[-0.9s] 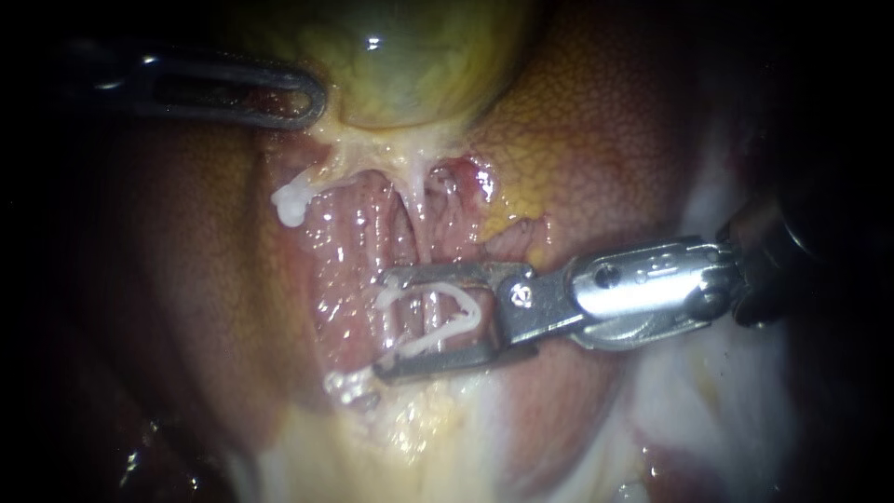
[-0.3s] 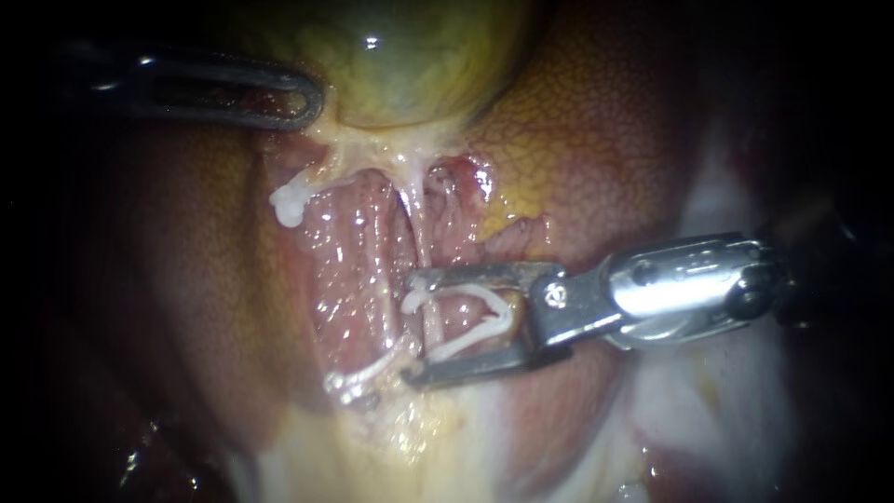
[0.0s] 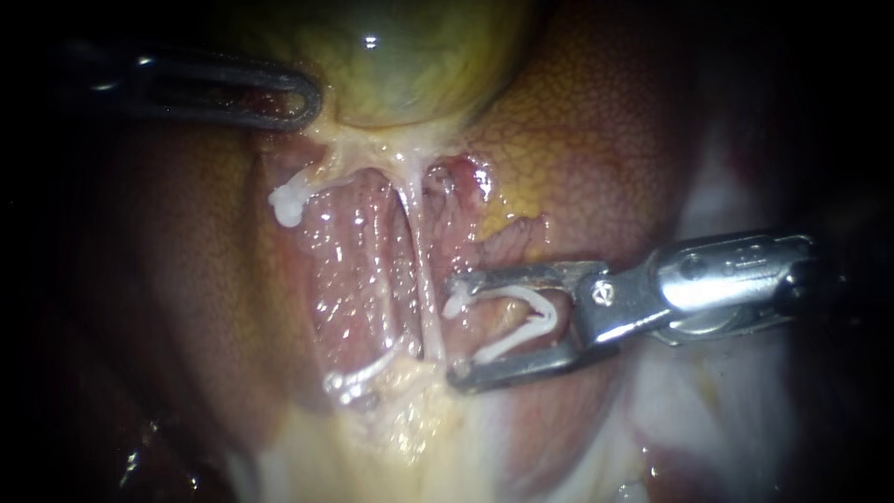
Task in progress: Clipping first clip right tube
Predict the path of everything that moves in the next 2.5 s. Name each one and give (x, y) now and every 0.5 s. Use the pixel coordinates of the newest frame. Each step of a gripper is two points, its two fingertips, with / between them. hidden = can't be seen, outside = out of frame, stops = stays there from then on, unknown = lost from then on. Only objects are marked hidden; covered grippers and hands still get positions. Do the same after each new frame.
white surgical clip: (504, 321) (504, 300) (468, 300) (449, 321) (442, 340) (434, 349)
right gripper: (450, 282)/(451, 379) (451, 267)/(455, 361) (415, 272)/(420, 362) (388, 295)/(405, 381) (377, 324)/(400, 400) (369, 353)/(381, 384)

